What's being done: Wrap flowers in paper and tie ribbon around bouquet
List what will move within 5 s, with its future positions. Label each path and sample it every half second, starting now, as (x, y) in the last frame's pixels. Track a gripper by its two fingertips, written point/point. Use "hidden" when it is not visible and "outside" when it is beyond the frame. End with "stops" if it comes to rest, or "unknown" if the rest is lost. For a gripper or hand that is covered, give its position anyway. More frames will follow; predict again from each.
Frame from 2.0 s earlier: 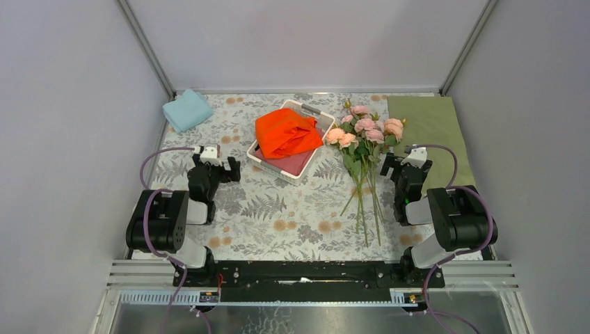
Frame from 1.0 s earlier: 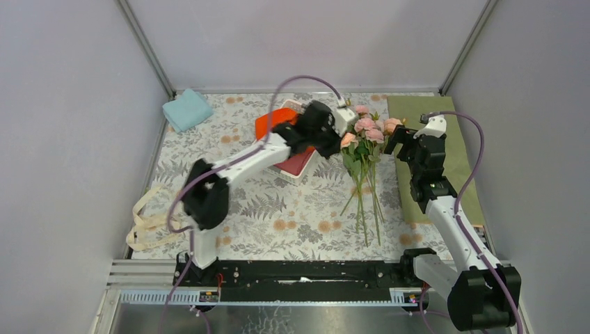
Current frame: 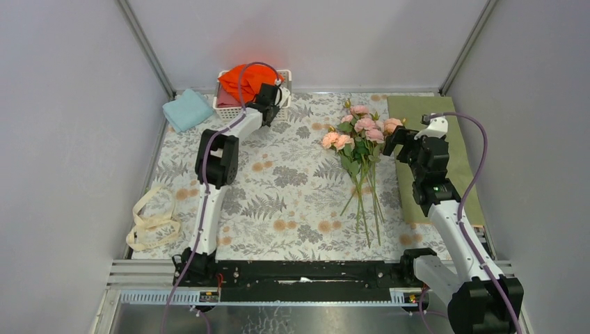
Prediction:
green and peach wrapping paper: (432, 159) (432, 159) (432, 159) (435, 158) (439, 157) (441, 153) (460, 144) (445, 142) (317, 163) (307, 194) (307, 196)
robot's left gripper: (259, 118)/(259, 118) (253, 121)/(253, 121) (234, 123)/(253, 141) (230, 159)/(248, 175) (233, 161)/(250, 177) (234, 161)/(251, 177) (235, 161)/(252, 177) (236, 157)/(253, 173) (216, 158)/(236, 168) (214, 168)/(234, 176) (246, 179)/(260, 197)
robot's right gripper: (388, 137)/(414, 142) (388, 136)/(414, 141) (382, 155)/(405, 161) (391, 172)/(413, 174) (409, 172)/(427, 172) (425, 173)/(431, 172) (440, 149)/(440, 149) (404, 106)/(404, 106) (289, 176)/(289, 176) (265, 204)/(287, 188) (338, 183)/(353, 185)

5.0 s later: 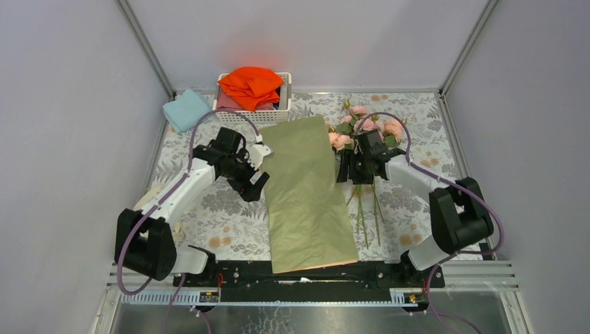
green and peach wrapping paper: (307, 196) (304, 198) (298, 202) (295, 203) (296, 201) (297, 175) (293, 141) (288, 135) (275, 126) (248, 111) (236, 108)
peach rose stem: (349, 177) (349, 177) (349, 177) (349, 177) (349, 177) (349, 177) (349, 177) (349, 177) (349, 177) (349, 177) (363, 169)
robot's left gripper: (246, 182)/(260, 199) (248, 187)/(262, 202) (249, 188)/(263, 203) (250, 187)/(264, 201) (250, 186)/(264, 200) (261, 139)/(275, 164) (247, 135)/(261, 170) (246, 130)/(266, 156) (230, 115)/(230, 115) (183, 82)/(183, 82) (181, 80)/(181, 80)
robot's right gripper: (337, 181)/(352, 182) (328, 176)/(334, 176) (318, 176)/(322, 177) (316, 183)/(322, 184) (316, 185)/(316, 185) (314, 135)/(314, 135) (312, 61)/(312, 61) (308, 62)/(308, 62) (307, 73)/(320, 75) (328, 172)/(329, 172) (355, 148)/(355, 148)

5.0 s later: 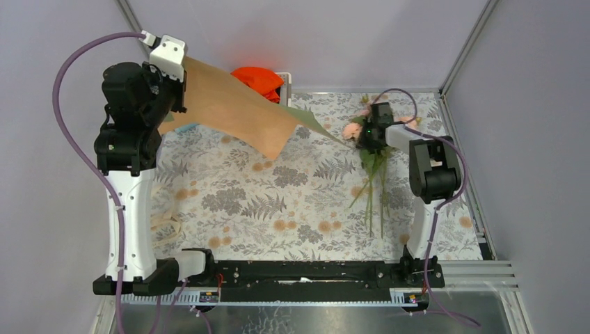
green and peach wrapping paper: (236, 109) (267, 131) (267, 143) (264, 134) (264, 128) (271, 124) (287, 116) (298, 120) (307, 123) (311, 124) (314, 111)
bunch of pink roses: (378, 154) (427, 151) stops
peach rose stem: (365, 168) (410, 163) stops
robot's left gripper: (182, 80)/(182, 80) (226, 93)/(226, 93) (227, 94)/(227, 94) (234, 95)/(234, 95) (233, 97)/(233, 97) (219, 100)/(244, 123) (186, 98)/(208, 121) (180, 94)/(199, 120) (186, 61)/(204, 89) (224, 49)/(232, 63) (222, 94)/(222, 94)
robot's right gripper: (358, 147)/(358, 147) (383, 141)/(396, 146) (334, 116)/(350, 80) (263, 153)/(277, 128) (267, 148)/(290, 124) (305, 126)/(305, 126) (320, 121)/(320, 121) (323, 128)/(323, 128) (326, 136)/(326, 136) (329, 141)/(329, 141) (347, 118)/(347, 118)

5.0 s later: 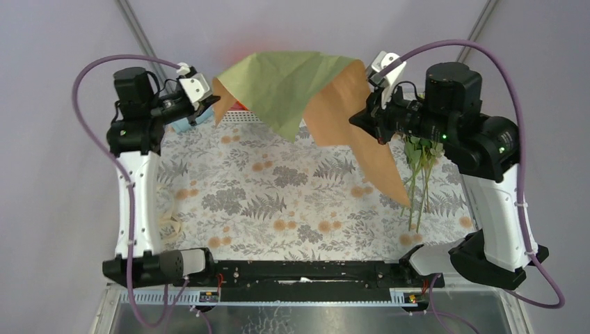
green and peach wrapping paper: (314, 110) (313, 119) (320, 138) (316, 144) (319, 148) (319, 145) (317, 144) (313, 148) (310, 152) stops
robot's left gripper: (220, 97)/(220, 97) (202, 138)/(202, 138) (197, 134)/(197, 134) (232, 123)/(232, 123) (260, 128)/(260, 128) (253, 131)/(253, 131) (244, 139)/(244, 139) (239, 129)/(239, 129) (226, 106)/(242, 124) (236, 147)/(252, 165) (241, 161)/(257, 179)
robot's right gripper: (350, 118)/(350, 118) (367, 133)/(367, 133) (378, 126)/(378, 126) (377, 111)/(377, 111) (375, 124)/(379, 125) (395, 83)/(420, 83) (376, 147)/(400, 151) (320, 207)/(338, 199) (282, 231)/(298, 221) (361, 161)/(380, 173) (375, 164)/(375, 164)

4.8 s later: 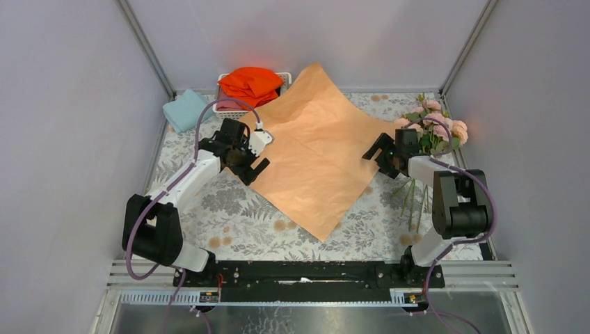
green and peach wrapping paper: (310, 152) (309, 159) (308, 172) stops
peach rose stem: (410, 163) (410, 163) (410, 163) (410, 163) (411, 164) (414, 163) (390, 157) (344, 150) (299, 143) (309, 149) (320, 155)
robot's left gripper: (239, 161)/(255, 179) (243, 162)/(259, 179) (246, 165)/(262, 183) (246, 168)/(262, 185) (248, 173)/(263, 189) (249, 176)/(263, 192) (249, 176)/(263, 192) (230, 166)/(248, 178) (230, 166)/(248, 178) (217, 163)/(237, 172) (204, 166)/(224, 170)
robot's right gripper: (364, 157)/(379, 169) (372, 178)/(372, 178) (377, 183)/(391, 191) (410, 163)/(417, 166) (414, 179)/(421, 180) (420, 180)/(420, 180) (419, 155)/(419, 155) (315, 134)/(315, 134) (303, 160)/(303, 160) (325, 147)/(349, 146) (395, 171)/(417, 182)

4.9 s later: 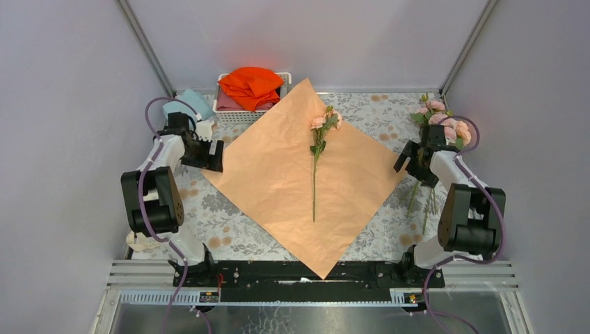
green and peach wrapping paper: (309, 175) (310, 175) (310, 175) (314, 176) (323, 178) stops
peach rose stem: (320, 155) (320, 155) (320, 155) (323, 156) (333, 157) (329, 157) (322, 157) stops
robot's left gripper: (201, 166)/(222, 170) (222, 173)/(232, 173) (229, 170)/(229, 170) (238, 169)/(238, 169) (247, 171)/(247, 171) (246, 171)/(246, 171) (246, 171)/(246, 171) (245, 171)/(245, 171) (234, 165)/(248, 170) (222, 149)/(241, 158) (223, 153)/(242, 162)
robot's right gripper: (398, 171)/(420, 183) (386, 171)/(403, 181) (364, 183)/(379, 196) (382, 189)/(382, 189) (398, 186)/(408, 194) (339, 153)/(354, 156) (319, 153)/(321, 153) (342, 144)/(355, 145) (433, 157)/(442, 161) (428, 152)/(435, 155) (423, 153)/(424, 153)

